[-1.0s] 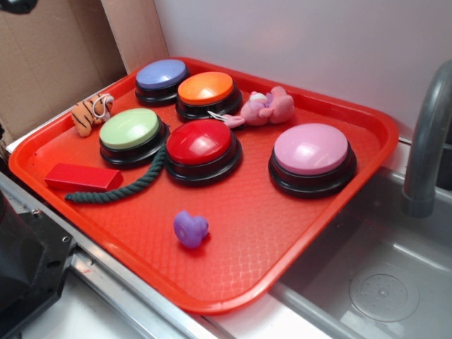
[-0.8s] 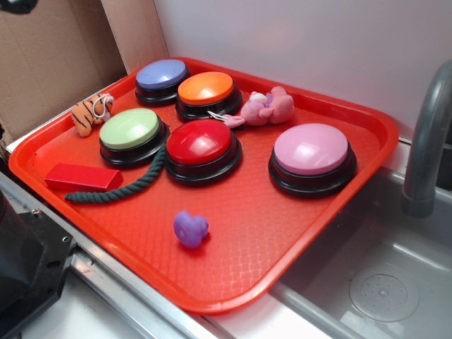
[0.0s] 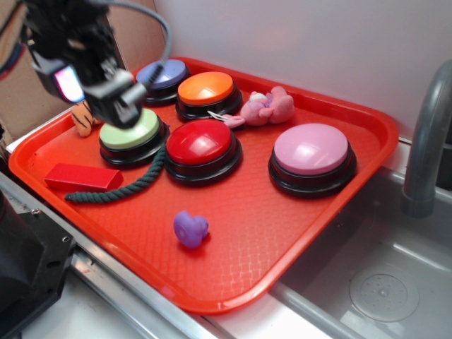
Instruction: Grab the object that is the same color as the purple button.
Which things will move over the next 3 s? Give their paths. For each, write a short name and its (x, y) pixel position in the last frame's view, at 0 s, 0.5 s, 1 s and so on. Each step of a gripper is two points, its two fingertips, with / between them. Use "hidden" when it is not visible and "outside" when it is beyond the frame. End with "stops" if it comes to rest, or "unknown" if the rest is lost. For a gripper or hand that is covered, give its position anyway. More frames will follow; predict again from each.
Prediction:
purple rubber duck: (191, 230) (191, 230) (191, 230) (190, 229) (186, 225) (164, 161) (133, 76)
robot's right gripper: (83, 103)/(125, 120) (133, 178)/(178, 200) (153, 215)/(201, 239) (169, 233)/(216, 257) (178, 234)/(212, 251) (162, 171)/(192, 188) (133, 88)/(161, 98)

